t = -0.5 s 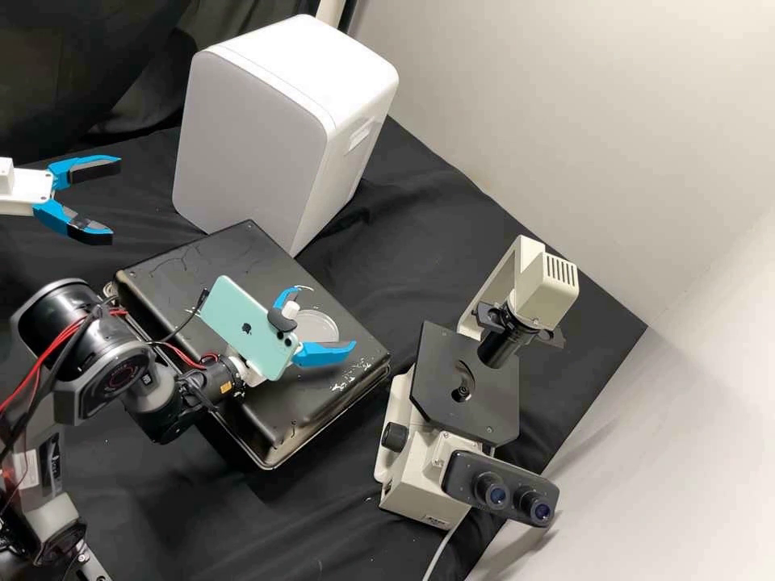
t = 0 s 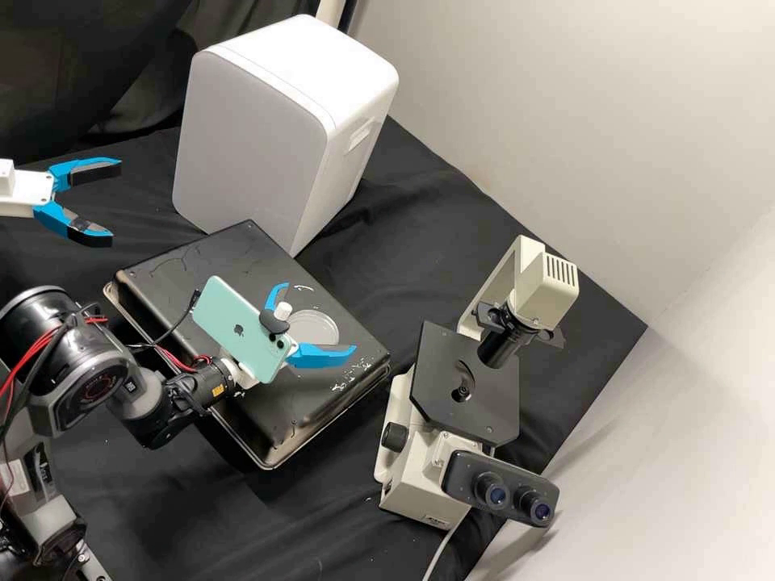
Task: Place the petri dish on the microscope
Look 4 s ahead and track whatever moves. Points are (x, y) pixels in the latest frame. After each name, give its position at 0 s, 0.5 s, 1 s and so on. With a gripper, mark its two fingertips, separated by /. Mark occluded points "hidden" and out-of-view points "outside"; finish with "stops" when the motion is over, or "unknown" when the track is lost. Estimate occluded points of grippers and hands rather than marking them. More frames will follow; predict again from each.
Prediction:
clear petri dish: (310, 333) (310, 333) (310, 333) (310, 333) (310, 333) (312, 334) (315, 335) (321, 340) (333, 351)
right gripper: (288, 284)/(356, 347) (290, 289)/(356, 353) (292, 294)/(357, 360) (293, 297)/(357, 363) (295, 296)/(357, 359) (299, 296)/(355, 354) (305, 299)/(355, 349) (312, 304)/(359, 354) (327, 315)/(370, 369)

